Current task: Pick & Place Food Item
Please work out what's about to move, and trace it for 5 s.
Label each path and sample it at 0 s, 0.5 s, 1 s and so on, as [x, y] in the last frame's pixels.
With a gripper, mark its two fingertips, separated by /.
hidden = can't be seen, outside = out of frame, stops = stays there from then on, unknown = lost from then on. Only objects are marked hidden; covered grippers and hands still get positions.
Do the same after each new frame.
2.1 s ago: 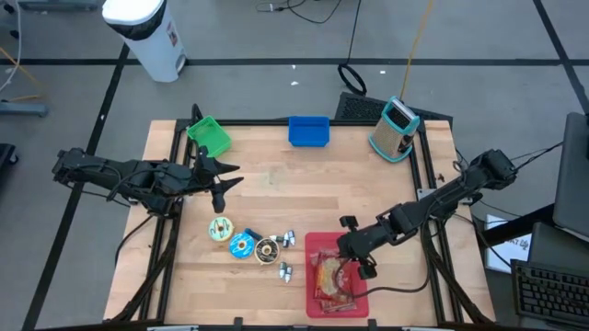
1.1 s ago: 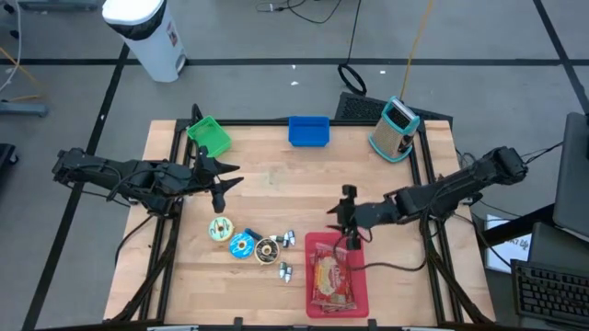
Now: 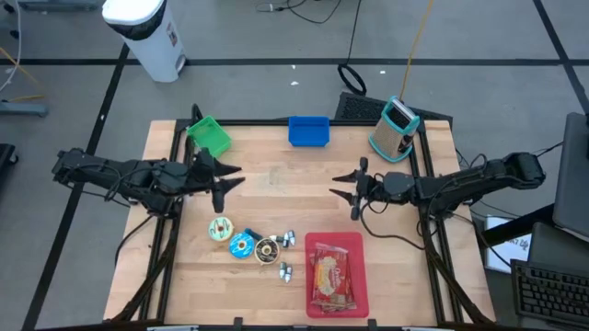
pale green donut: [221, 229] [221, 229] [221, 230] [221, 230] [221, 231] [220, 233] [222, 225] [223, 190] hidden hidden [211, 137]
robot's left gripper: [243, 171]/[246, 180] [211, 211]/[217, 217] [214, 222]/[220, 228] [211, 224]/[217, 230] [208, 224]/[214, 229] [212, 226]/[217, 231] [215, 224]/[216, 225] [217, 185]/[218, 186] [201, 137]/[202, 137] [202, 123]/[203, 123] [205, 135]/[206, 135]

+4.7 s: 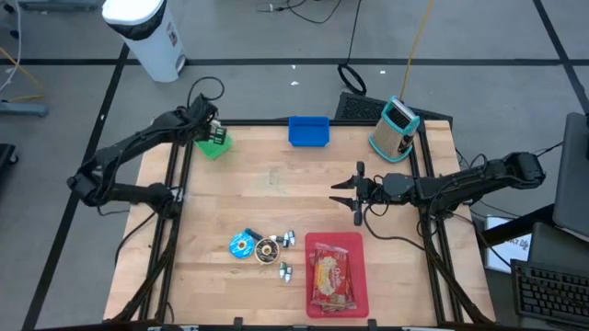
robot's left gripper: [204, 131]/[204, 131] [206, 138]/[207, 138] [203, 140]/[209, 142] [201, 139]/[211, 142] [200, 130]/[209, 133] [237, 159]/[243, 164] [238, 222]/[242, 231] [227, 230]/[235, 240] [230, 233]/[241, 246] [233, 236]/[243, 247] [234, 239]/[240, 245]

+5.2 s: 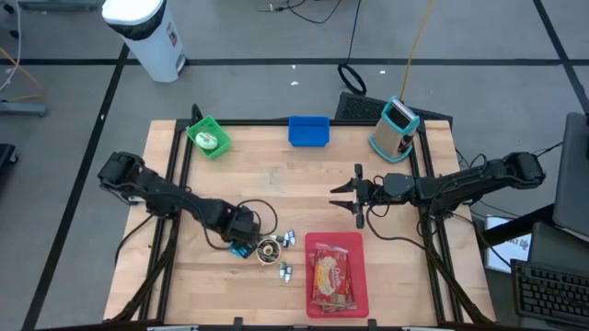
blue donut: [240, 244] [241, 211] [243, 182] [252, 178] [259, 175] [267, 172] [275, 170] [277, 170] [273, 176] [277, 184] [280, 192]
robot's left gripper: [236, 236]/[240, 241] [237, 203]/[242, 207] [237, 176]/[242, 179] [249, 170]/[253, 174] [264, 164]/[267, 168] [278, 159]/[282, 165] [277, 159]/[280, 165] [277, 159]/[281, 168] [263, 154]/[270, 173] [266, 165]/[268, 185] [276, 175]/[278, 194]
robot's right gripper: [329, 201]/[329, 192] [329, 201]/[329, 192] [329, 200]/[329, 192] [321, 198]/[322, 190] [300, 194]/[301, 185] [279, 179]/[285, 163] [281, 173]/[287, 162] [282, 173]/[283, 170] [280, 185]/[280, 183] [284, 196]/[284, 194] [286, 197]/[286, 196]

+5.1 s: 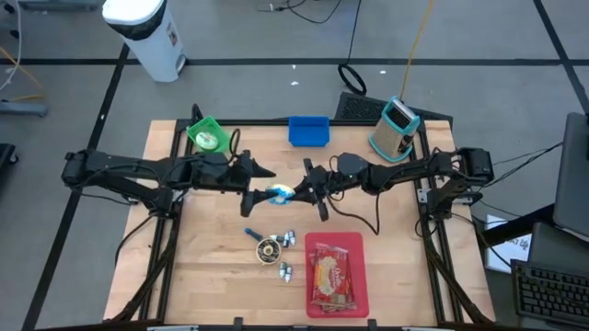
blue donut: [281, 194] [277, 185] [274, 177] [266, 165] [236, 142] [210, 124] [205, 132] stops
robot's left gripper: [276, 176]/[278, 193] [276, 188]/[275, 201] [278, 187]/[278, 196] [263, 157]/[264, 158] [215, 127]/[215, 127] [207, 122]/[208, 122] [202, 133]/[203, 133] [201, 135]/[203, 133] [199, 130]/[200, 128] [201, 133]/[203, 131] [205, 131]/[206, 129]
robot's right gripper: [286, 197]/[286, 196] [286, 197]/[286, 196] [286, 199]/[286, 198] [289, 206]/[286, 195] [290, 209]/[287, 196] stops

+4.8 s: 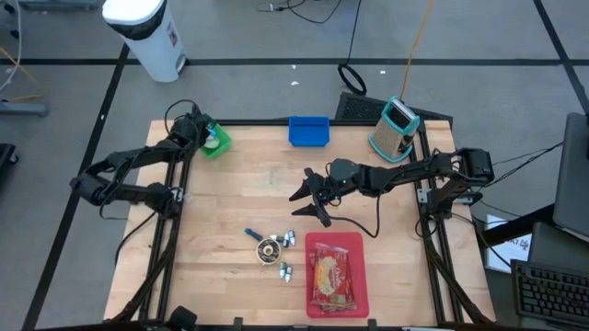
robot's left gripper: [204, 132]/[205, 131] [205, 130]/[206, 129] [205, 129]/[206, 127] [206, 134]/[207, 132] [205, 134]/[209, 129] [203, 131]/[208, 125] [197, 137]/[203, 131] [194, 140]/[200, 135] [195, 135]/[200, 129] [192, 133]/[198, 127] [193, 119]/[199, 114]

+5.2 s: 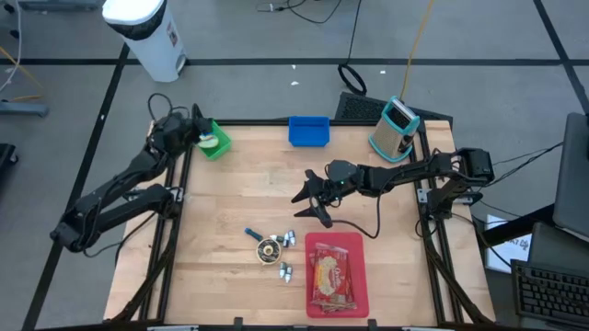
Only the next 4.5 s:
chocolate donut: [269, 251] [269, 251] [269, 251] [269, 251] [269, 251] [269, 251] [270, 248] [270, 248] [277, 225] [285, 181]
robot's left gripper: [207, 121]/[213, 119] [242, 148]/[245, 153] [247, 152]/[250, 157] [249, 156]/[253, 159] [261, 207]/[258, 215] [266, 241]/[266, 251] [268, 240]/[270, 248] [269, 240]/[270, 248] [278, 229]/[278, 229] [286, 167]/[286, 168]
robot's right gripper: [294, 215]/[291, 203] [294, 221]/[291, 208] [277, 234]/[277, 221] [273, 250]/[272, 237] [295, 221]/[295, 207] [320, 205]/[322, 191] [323, 205]/[324, 191] [323, 205]/[324, 191] [323, 205]/[324, 191] [313, 183]/[317, 172]

